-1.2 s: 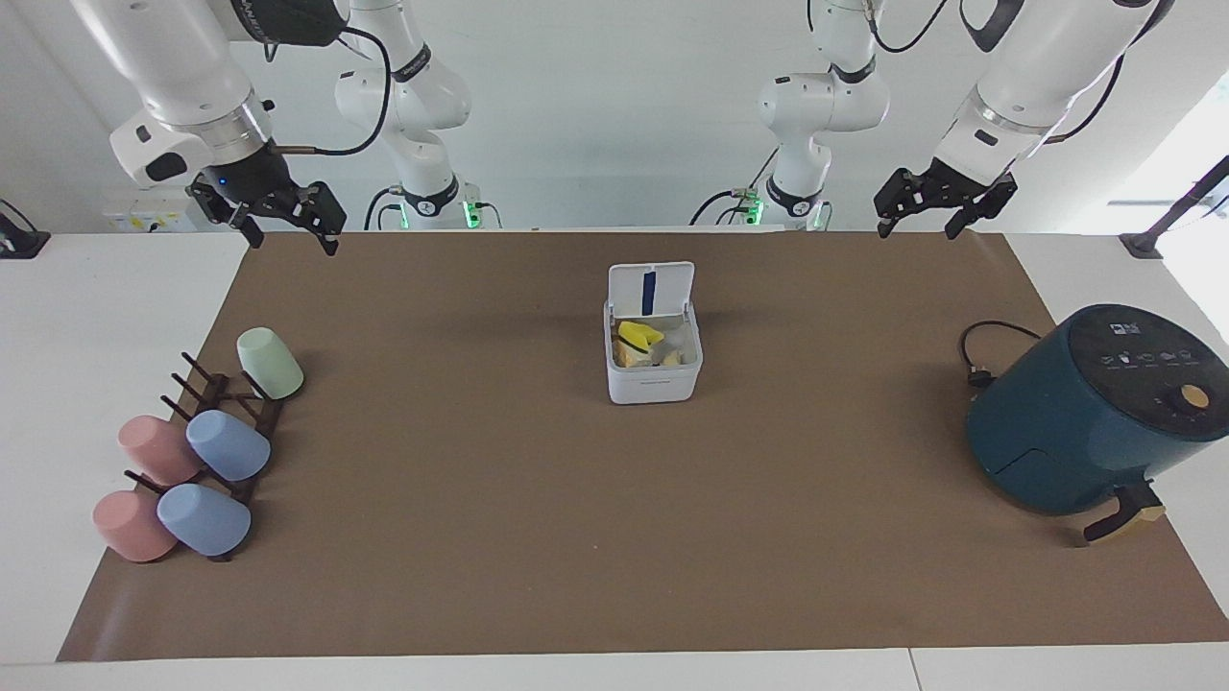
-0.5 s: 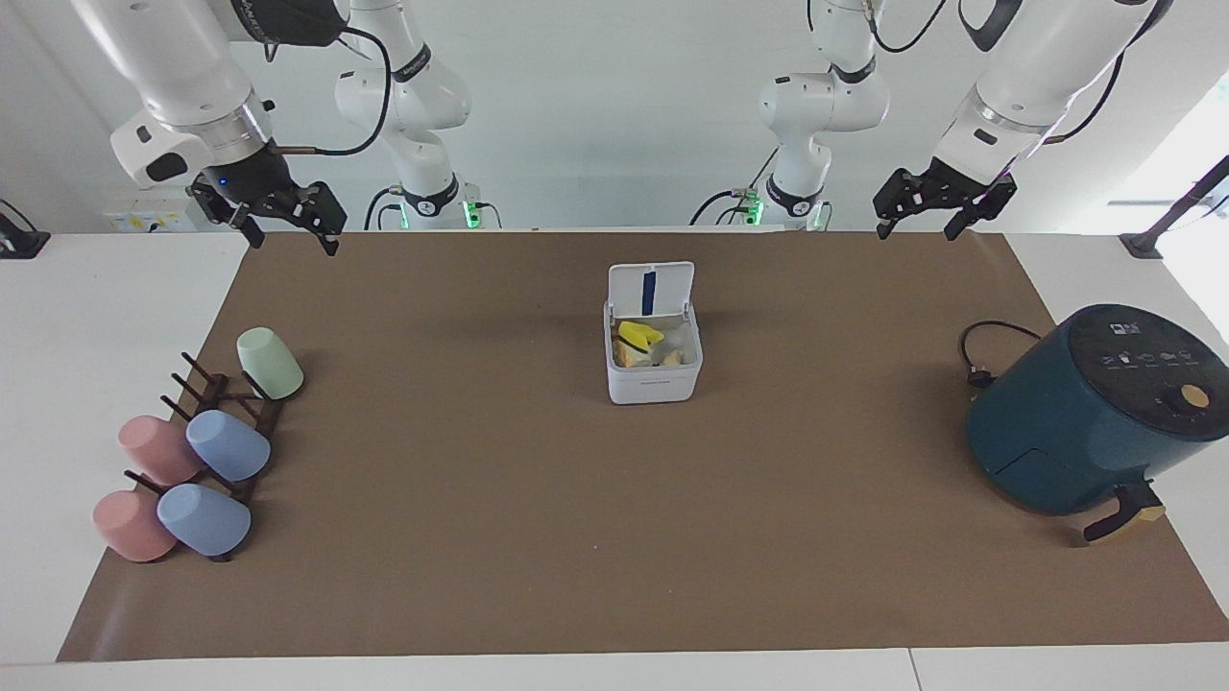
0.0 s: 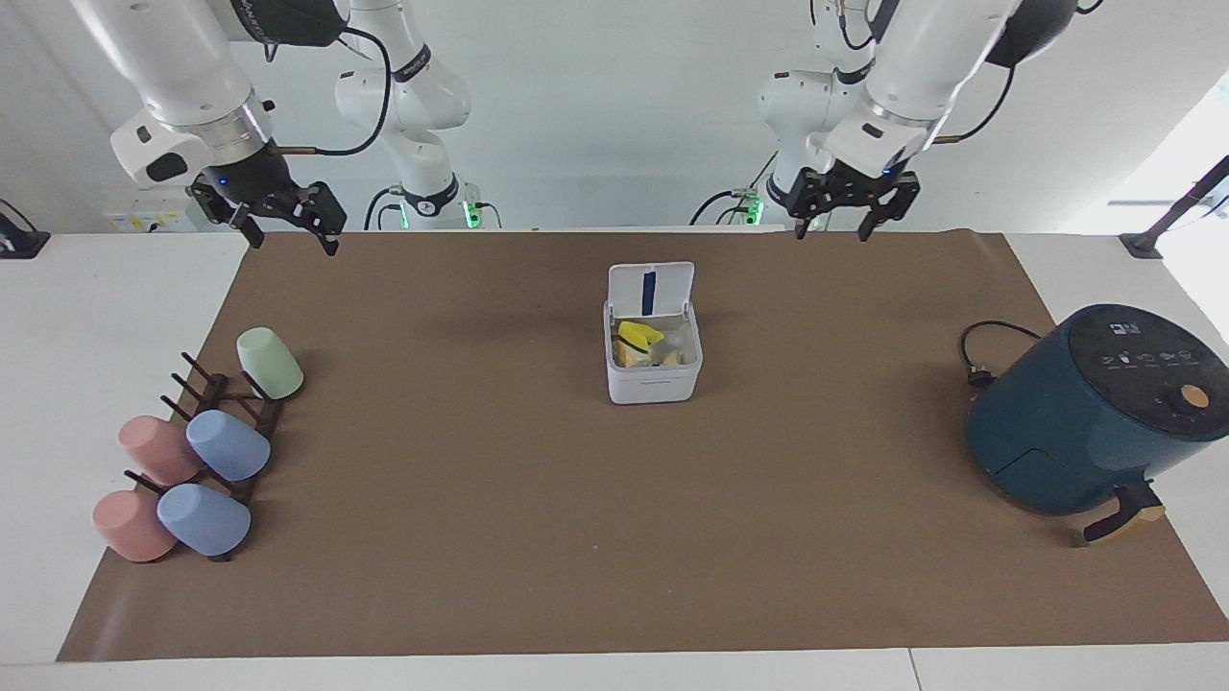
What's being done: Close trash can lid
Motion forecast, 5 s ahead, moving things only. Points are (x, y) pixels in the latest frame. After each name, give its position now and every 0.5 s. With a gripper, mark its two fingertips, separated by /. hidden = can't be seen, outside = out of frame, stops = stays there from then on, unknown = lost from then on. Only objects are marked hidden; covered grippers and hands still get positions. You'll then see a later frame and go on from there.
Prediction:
white trash can lid: (651, 290) (651, 290) (651, 290) (651, 293) (652, 302) (653, 315) (653, 326) stops
robot's left gripper: (804, 235)/(863, 237) (699, 232)/(706, 232) (668, 255)/(669, 255) (661, 273)/(661, 273) (668, 288)/(669, 288) (662, 320)/(662, 320) (658, 335)/(658, 335) (657, 342)/(658, 342) (657, 343)/(658, 343) (657, 344)/(657, 344) (670, 328)/(671, 328)

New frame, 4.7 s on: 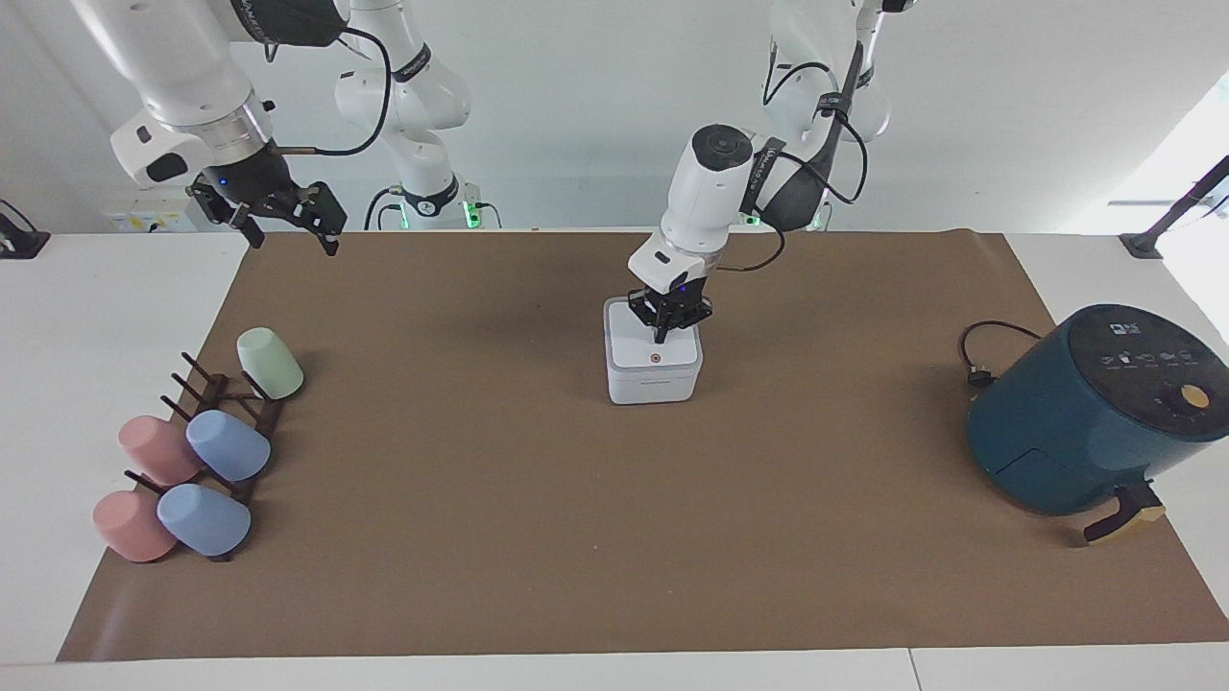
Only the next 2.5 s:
robot's left gripper: (658, 341)/(658, 341) (700, 317)/(700, 317) (868, 272)/(868, 272) (898, 251)/(937, 254) (916, 206)/(979, 209) (908, 228)/(970, 229)

